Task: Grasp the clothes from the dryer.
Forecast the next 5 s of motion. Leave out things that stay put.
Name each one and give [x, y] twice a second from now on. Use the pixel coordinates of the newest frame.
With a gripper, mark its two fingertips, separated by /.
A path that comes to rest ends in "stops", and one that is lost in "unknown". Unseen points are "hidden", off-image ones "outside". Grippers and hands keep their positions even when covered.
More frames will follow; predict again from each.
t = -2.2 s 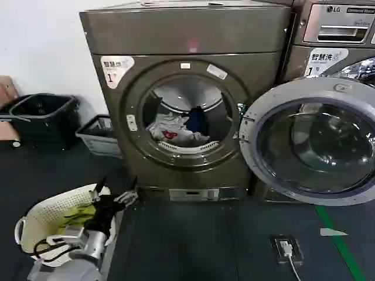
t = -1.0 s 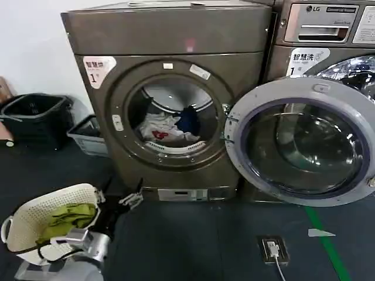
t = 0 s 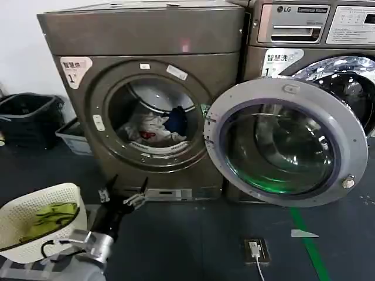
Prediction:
white shirt with red print: [150, 130] [148, 132] [147, 135] [146, 140] [144, 146] [143, 152] [141, 160] [139, 168] [138, 175] [137, 183] [137, 189]
robot's left gripper: [116, 172]/[140, 174] [115, 171]/[139, 174] [117, 170]/[141, 172] [117, 170]/[141, 172] [118, 169]/[142, 171] [120, 170]/[144, 172] [121, 170]/[144, 172] [121, 169]/[144, 172] [122, 169]/[145, 171] [126, 165]/[148, 167] [130, 145]/[150, 146]

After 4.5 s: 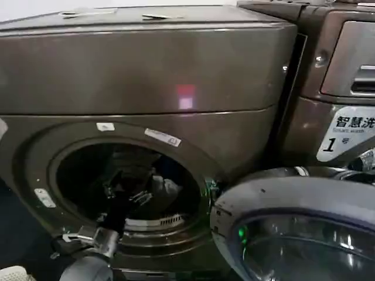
white shirt with red print: [137, 183] [137, 189] [137, 191] [137, 191] [138, 192] [139, 193] [139, 193] [139, 193] [139, 193] [144, 190] [150, 186]
robot's left gripper: [126, 165]/[148, 167] [130, 145]/[150, 146] [132, 126]/[150, 126] [145, 121]/[160, 125] [154, 140]/[162, 152] [135, 151]/[136, 166] [131, 161]/[130, 176] [131, 173]/[131, 173] [136, 173]/[136, 173] [157, 152]/[157, 152] [156, 122]/[156, 122]

